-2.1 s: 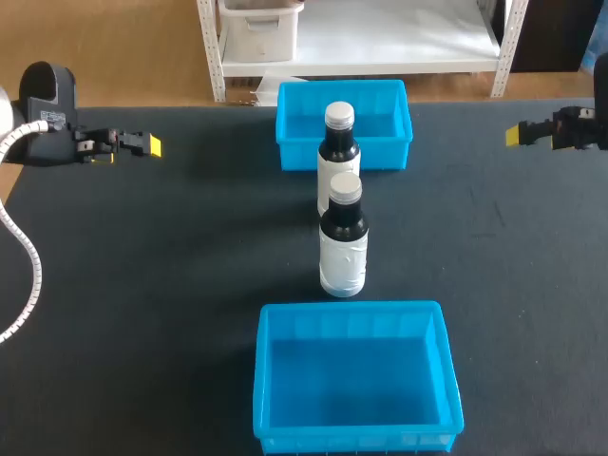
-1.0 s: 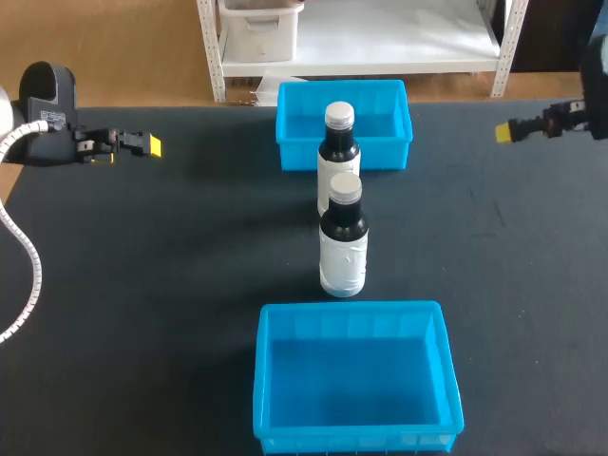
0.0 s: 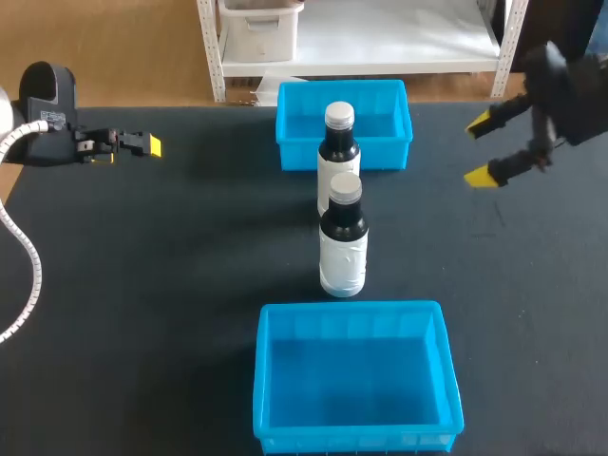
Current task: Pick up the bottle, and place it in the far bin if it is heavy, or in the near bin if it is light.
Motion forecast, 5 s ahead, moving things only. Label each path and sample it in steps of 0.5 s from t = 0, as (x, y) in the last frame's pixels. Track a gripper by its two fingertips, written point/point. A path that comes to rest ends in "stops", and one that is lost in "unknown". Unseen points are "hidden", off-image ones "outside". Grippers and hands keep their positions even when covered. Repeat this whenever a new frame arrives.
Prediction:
dark bottle with white label: (344, 237) (344, 237) (344, 237) (345, 237) (346, 235) (347, 233) (382, 217) (438, 191) (459, 184) (425, 205) (359, 266)
robot's right gripper: (467, 180)/(468, 137) (412, 210)/(408, 166) (370, 232)/(366, 187) (346, 234)/(341, 190) (336, 232)/(332, 193) (333, 220)/(332, 201) (366, 198)/(366, 179) (441, 165)/(445, 147) (461, 153)/(463, 131) (421, 183)/(413, 156) (353, 252)/(339, 225)

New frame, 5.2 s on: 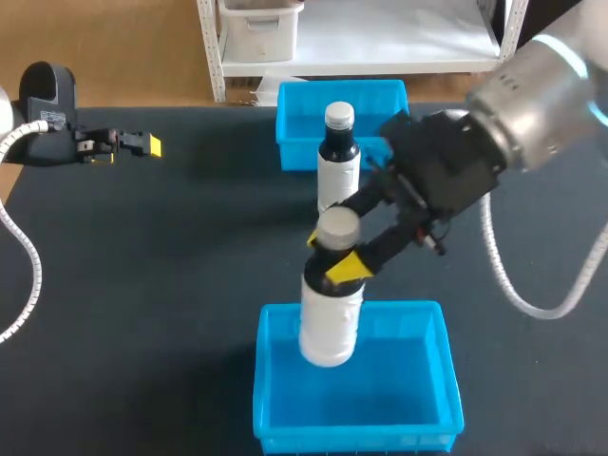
dark bottle with white label: (333, 290) (323, 312) (313, 334) stops
robot's right gripper: (329, 272)/(314, 246) (307, 308)/(290, 284) (308, 322)/(290, 299) (314, 330)/(283, 291) (376, 286)/(347, 243) (451, 189)/(442, 147) (425, 154)/(418, 117) (373, 149)/(365, 115) (346, 154)/(338, 121) (335, 153)/(329, 125) (331, 148)/(327, 132)

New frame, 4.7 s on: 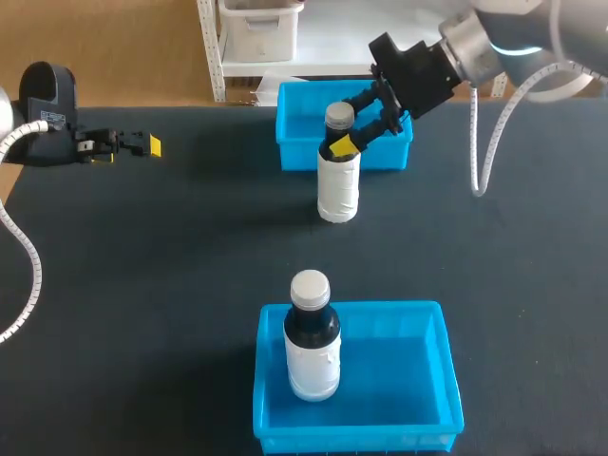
dark bottle with white label: (338, 165) (338, 165) (377, 154) (449, 136) (490, 90) (446, 55) (385, 54) (349, 70) (319, 83) (316, 87) (313, 92)
robot's right gripper: (333, 151)/(328, 128) (330, 147)/(327, 132) (368, 132)/(366, 118) (441, 115)/(440, 102) (490, 62)/(494, 46) (442, 27)/(446, 8) (364, 31)/(366, 14) (325, 51)/(325, 35) (308, 66)/(310, 50) (300, 78)/(304, 62) (298, 81)/(303, 64)

